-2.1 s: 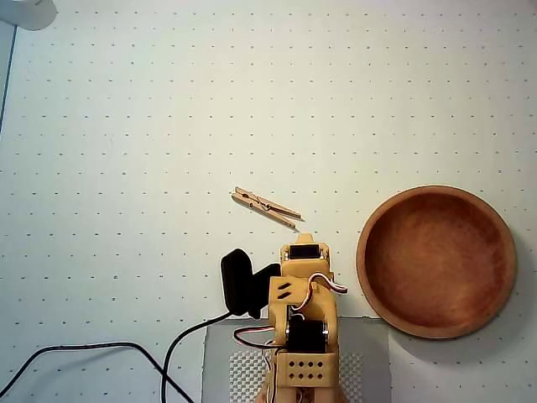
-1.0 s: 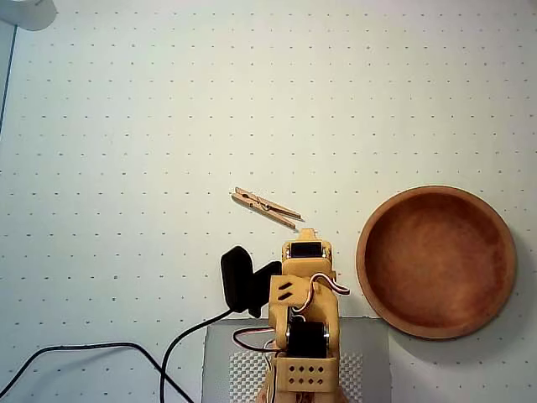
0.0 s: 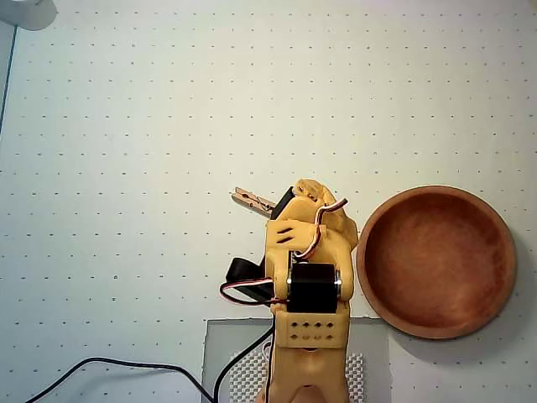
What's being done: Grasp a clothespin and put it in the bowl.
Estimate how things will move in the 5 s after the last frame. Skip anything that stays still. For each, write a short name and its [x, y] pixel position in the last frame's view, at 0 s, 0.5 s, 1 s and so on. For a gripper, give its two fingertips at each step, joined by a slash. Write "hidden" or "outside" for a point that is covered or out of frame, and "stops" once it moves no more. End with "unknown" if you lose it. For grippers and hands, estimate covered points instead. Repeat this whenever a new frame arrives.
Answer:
gripper: [317, 183]/[317, 183] [316, 171]/[316, 171] [303, 182]/[303, 182] [297, 177]/[297, 177] [282, 207]/[282, 207] [273, 208]/[273, 208] [309, 176]/[309, 176] [314, 178]/[314, 178] [272, 194]/[272, 194] [270, 188]/[264, 195] [283, 180]/[267, 207]

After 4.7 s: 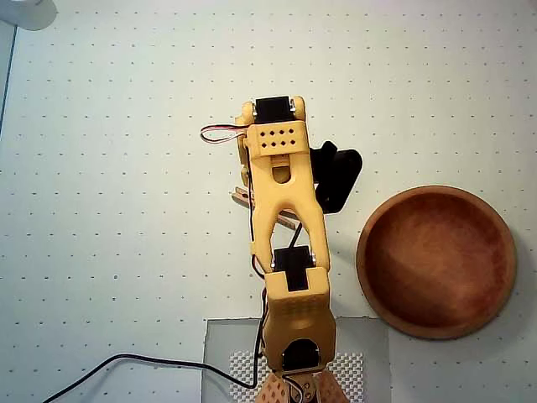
gripper: [280, 187]/[263, 212] [285, 171]/[268, 197] [288, 168]/[271, 194] [271, 172]/[256, 199] [270, 182]/[255, 209] [262, 178]/[247, 205] [258, 183]/[243, 209] [254, 184]/[237, 210] [253, 184]/[236, 210] [250, 189]/[234, 214] [250, 189]/[241, 202]

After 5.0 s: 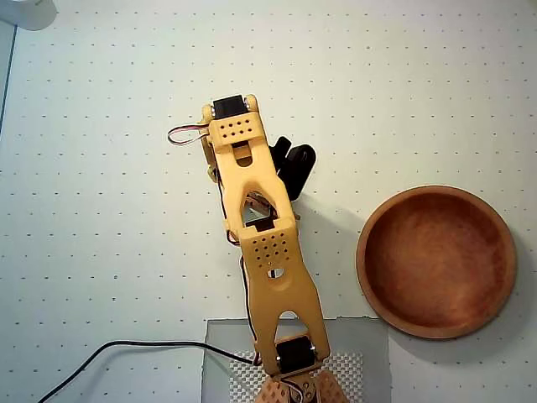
wooden clothespin: [267, 202] [269, 190] [270, 182] hidden [398, 204] hidden hidden hidden hidden hidden hidden
gripper: [250, 189]/[241, 202] [250, 188]/[245, 195] [244, 152]/[238, 160] [285, 128]/[275, 133] [414, 171]/[402, 169] [421, 228]/[411, 224] [436, 246]/[426, 241] [436, 261]/[427, 256] [450, 246]/[441, 241] [455, 251]/[446, 245] [451, 256]/[442, 250]

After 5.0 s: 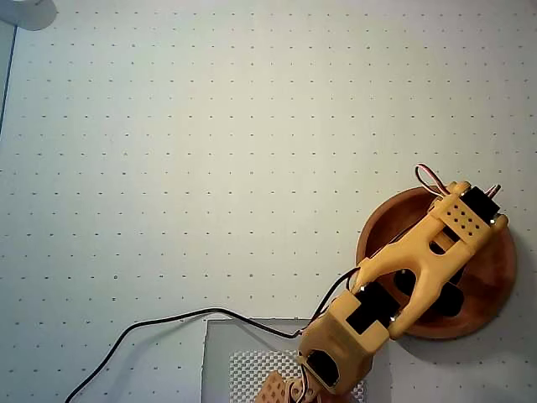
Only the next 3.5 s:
gripper: [451, 256]/[442, 250] [460, 241]/[435, 226] [438, 186]/[438, 186] [356, 147]/[356, 147] [339, 139]/[339, 139] [312, 163]/[312, 163] [310, 182]/[310, 182] [307, 241]/[307, 241]

